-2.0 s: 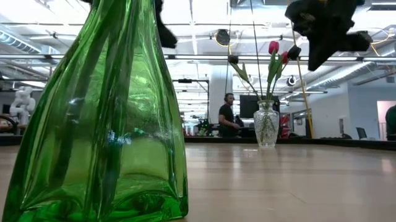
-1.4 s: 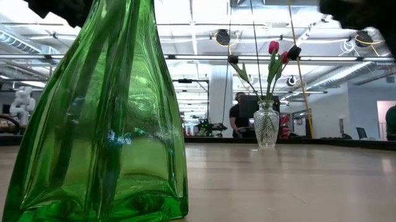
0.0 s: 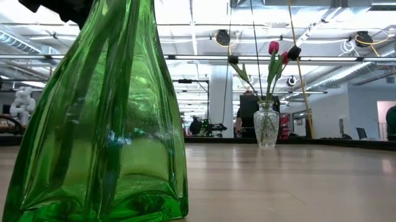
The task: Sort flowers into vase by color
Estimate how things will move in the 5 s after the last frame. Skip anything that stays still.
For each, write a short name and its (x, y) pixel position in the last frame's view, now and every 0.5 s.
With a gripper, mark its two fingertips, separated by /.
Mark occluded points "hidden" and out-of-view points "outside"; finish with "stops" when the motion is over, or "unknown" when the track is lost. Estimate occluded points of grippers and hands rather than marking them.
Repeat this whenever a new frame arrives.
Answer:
pink flower with green stem: hidden (316, 85) hidden hidden (368, 11) hidden hidden hidden hidden hidden (143, 20)
robot's left gripper: (134, 41)/(133, 31) (136, 38)/(136, 28) (136, 39)/(135, 28) (136, 38)/(135, 28) (135, 36)/(133, 26) (133, 34)/(131, 22) (132, 33)/(130, 21) stops
robot's right gripper: outside (346, 96)/(346, 96) outside outside outside outside outside outside outside outside outside

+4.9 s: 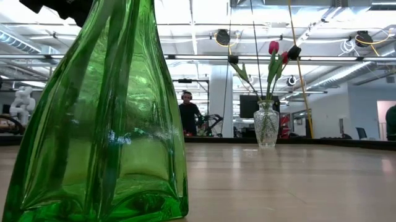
pink flower with green stem: (144, 15) (143, 40) (143, 59) (142, 86) (143, 90) stops
robot's left gripper: (131, 33)/(127, 21) (131, 33)/(127, 21) (131, 33)/(127, 21) (131, 33)/(128, 20) (131, 32)/(128, 19) (134, 36)/(132, 26) (137, 28)/(133, 20) (119, 33)/(113, 26) (90, 22)/(79, 12) (93, 41)/(83, 33) (93, 44)/(83, 36)
robot's right gripper: outside outside outside outside outside outside (294, 81)/(290, 85) (296, 53)/(292, 58) (299, 48)/(295, 53) (302, 54)/(298, 58) (302, 65)/(297, 68)

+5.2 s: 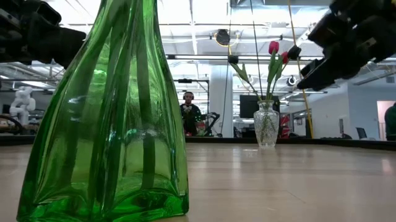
robot's left gripper: (93, 44)/(83, 36) (93, 44)/(83, 36) (93, 44)/(83, 37) (93, 44)/(83, 37) (93, 44)/(83, 37) (93, 44)/(83, 37) (93, 44)/(83, 37) (93, 45)/(83, 37) (94, 46)/(85, 39) (102, 56)/(96, 52) (102, 56)/(96, 53)
robot's right gripper: (303, 82)/(298, 86) (299, 77)/(295, 82) (312, 61)/(308, 67) (323, 48)/(317, 55) (316, 53)/(311, 58) stops

